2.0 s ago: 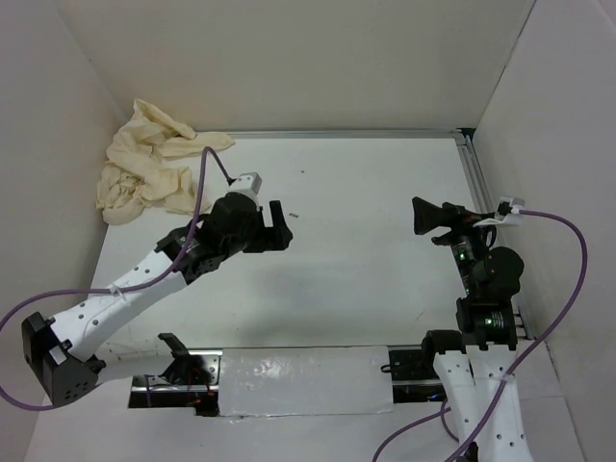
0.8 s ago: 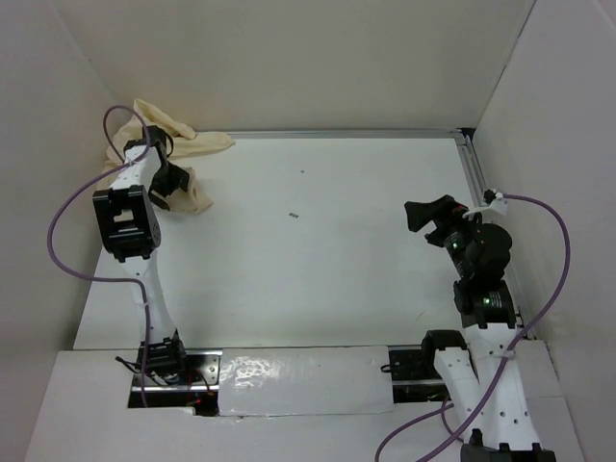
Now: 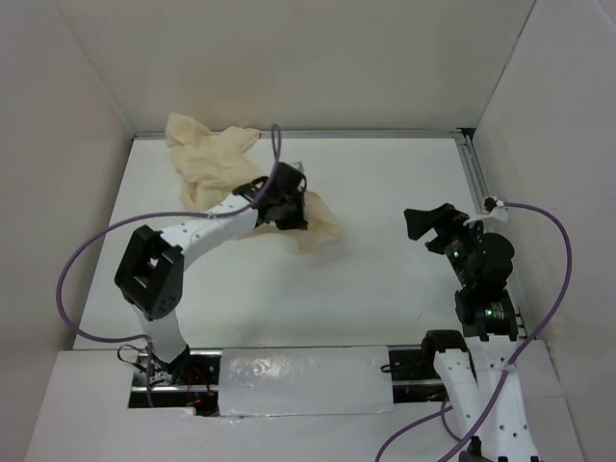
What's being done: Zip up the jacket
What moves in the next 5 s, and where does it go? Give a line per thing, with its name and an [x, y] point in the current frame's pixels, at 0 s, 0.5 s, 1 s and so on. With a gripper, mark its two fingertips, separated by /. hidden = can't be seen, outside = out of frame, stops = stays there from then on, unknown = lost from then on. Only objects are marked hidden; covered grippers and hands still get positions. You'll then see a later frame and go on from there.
cream hooded jacket: [241, 183] [290, 217] [291, 218] [291, 218] [292, 221] [303, 239] [308, 241] [308, 239] [311, 239] [314, 256] [316, 258]
robot's left gripper: [304, 226]/[304, 226] [289, 251]/[321, 250] [231, 251]/[262, 239] [211, 245]/[236, 227] [229, 235]/[253, 220] [240, 239]/[266, 226] [237, 246]/[262, 232] [258, 242]/[258, 242] [233, 202]/[233, 202] [215, 234]/[215, 234] [206, 248]/[232, 228]
robot's right gripper: [407, 209]/[432, 219] [408, 213]/[432, 224] [378, 218]/[404, 228] [334, 204]/[363, 211] [323, 237]/[338, 238] [338, 262]/[366, 266] [302, 203]/[333, 206] [295, 206]/[296, 206] [360, 162]/[360, 162] [396, 240]/[415, 251] [349, 237]/[380, 237]

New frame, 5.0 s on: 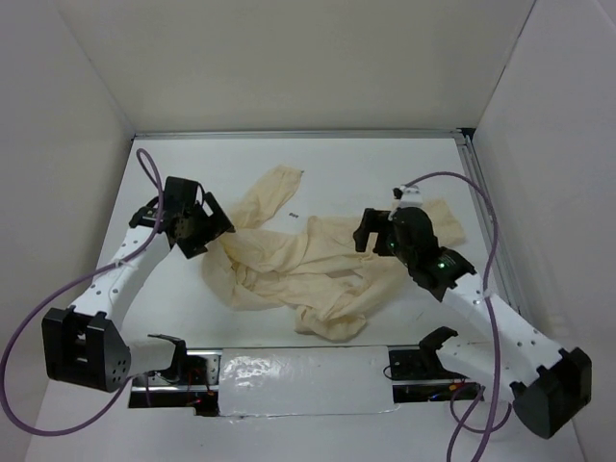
cream hooded jacket: [316, 258] [316, 258] [316, 254] [314, 247] [337, 249] [345, 247] [351, 223] [351, 229] [327, 248] stops
robot's left gripper: [206, 248]/[232, 229] [213, 267]/[240, 247] [214, 273]/[240, 252] [220, 272]/[243, 254] [242, 263]/[269, 253] [287, 253]/[287, 253] [252, 211]/[252, 211] [251, 182]/[251, 182] [223, 190]/[237, 181] [224, 213]/[251, 199] [230, 253]/[258, 242]
robot's right gripper: [355, 234]/[386, 235] [300, 237]/[328, 232] [306, 240]/[306, 240] [320, 181]/[320, 181] [356, 173]/[356, 173] [373, 177]/[373, 177] [451, 152]/[451, 152] [426, 93]/[426, 93] [332, 150]/[360, 157] [361, 189]/[392, 197] [361, 231]/[391, 238]

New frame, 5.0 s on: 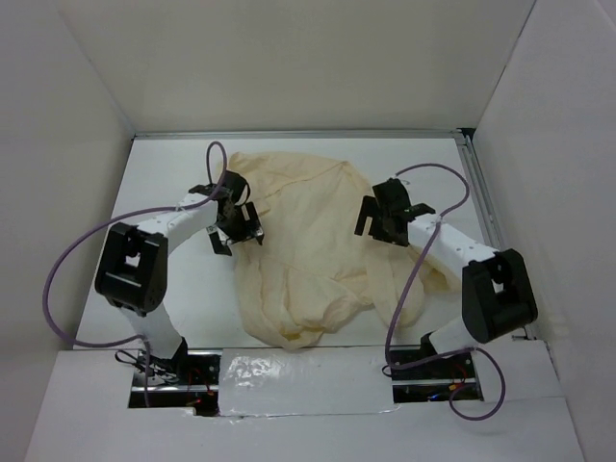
cream hooded jacket: [323, 246] [320, 238] [309, 244] [299, 235] [304, 225] [308, 219] [300, 221] [263, 228] [253, 229] [255, 227] [257, 224]
robot's left gripper: [231, 253]/[259, 243] [250, 225]/[250, 225] [242, 196]/[242, 196] [246, 147]/[247, 147] [232, 180]/[257, 169] [244, 247]/[272, 237] [253, 206]/[253, 206] [250, 155]/[273, 149] [203, 213]/[228, 194] [202, 300]/[223, 275] [222, 297]/[222, 297]
robot's right gripper: [361, 233]/[390, 240] [369, 222]/[369, 222] [388, 198]/[388, 198] [395, 161]/[395, 161] [363, 177]/[391, 187] [370, 211]/[396, 222] [345, 242]/[345, 242] [232, 291]/[254, 281] [300, 243]/[328, 242] [300, 206]/[328, 206] [297, 226]/[302, 226]

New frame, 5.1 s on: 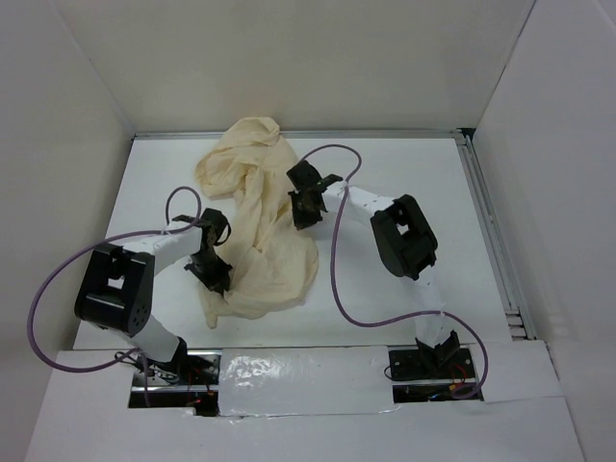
cream hooded jacket: [258, 223] [288, 193] [328, 215] [335, 234] [335, 247] [317, 220] [317, 214] [319, 212] [322, 213] [325, 214] [325, 225]
robot's left gripper: [224, 294]/[224, 294] [243, 182]/[243, 182] [245, 201]/[245, 201] [236, 251]/[236, 251] [236, 246]/[236, 246] [257, 196]/[257, 196] [273, 266]/[303, 264] [233, 266]/[262, 254] [262, 243]/[288, 236] [275, 241]/[300, 233] [269, 244]/[295, 236]
robot's right gripper: [299, 228]/[299, 228] [352, 173]/[352, 173] [365, 186]/[365, 186] [351, 234]/[384, 239] [344, 232]/[372, 236] [287, 194]/[314, 197] [340, 187]/[370, 197] [360, 236]/[387, 246] [367, 237]/[367, 237] [397, 227]/[397, 227] [327, 285]/[351, 280]

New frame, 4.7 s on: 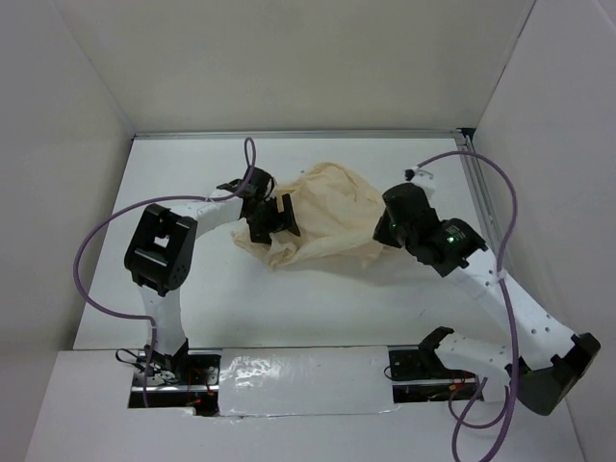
cream hooded jacket: [321, 217] [327, 230] [329, 237] [338, 236] [340, 235] [337, 232] [337, 228] [337, 228] [339, 224] [338, 219] [333, 217]
robot's left gripper: [274, 242]/[298, 234] [265, 243]/[291, 234] [254, 238]/[281, 230] [290, 262]/[317, 266] [295, 264]/[321, 269] [275, 269]/[304, 271] [265, 269]/[294, 269] [305, 246]/[331, 250] [309, 267]/[334, 270] [309, 266]/[334, 269] [306, 246]/[332, 244]
robot's right gripper: [376, 229]/[376, 229] [329, 271]/[360, 269] [398, 235]/[425, 253] [407, 212]/[407, 212] [350, 149]/[352, 150] [347, 203]/[379, 203] [397, 226]/[414, 232] [379, 232]/[397, 234] [388, 200]/[388, 200] [405, 119]/[405, 119] [392, 194]/[392, 194]

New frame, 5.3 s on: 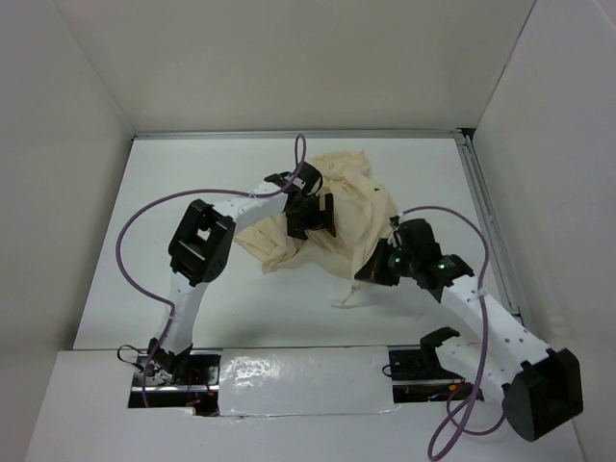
cream hooded jacket: [327, 216] [325, 215] [325, 214] [323, 211] [325, 193] [326, 193] [321, 218] stops
robot's left gripper: [307, 239]/[334, 235] [303, 238]/[332, 237] [241, 277]/[273, 275] [262, 245]/[280, 243] [275, 145]/[275, 145] [295, 232]/[295, 232] [307, 300]/[323, 304] [279, 312]/[311, 316] [274, 317]/[304, 326] [280, 316]/[308, 331] [291, 253]/[318, 264]
robot's right gripper: [356, 276]/[356, 276] [352, 296]/[352, 296] [353, 290]/[353, 290] [354, 270]/[354, 270] [352, 180]/[352, 180] [345, 260]/[345, 260] [343, 298]/[343, 298] [342, 299]/[342, 299] [342, 298]/[342, 298] [345, 297]/[345, 297] [352, 273]/[352, 273]

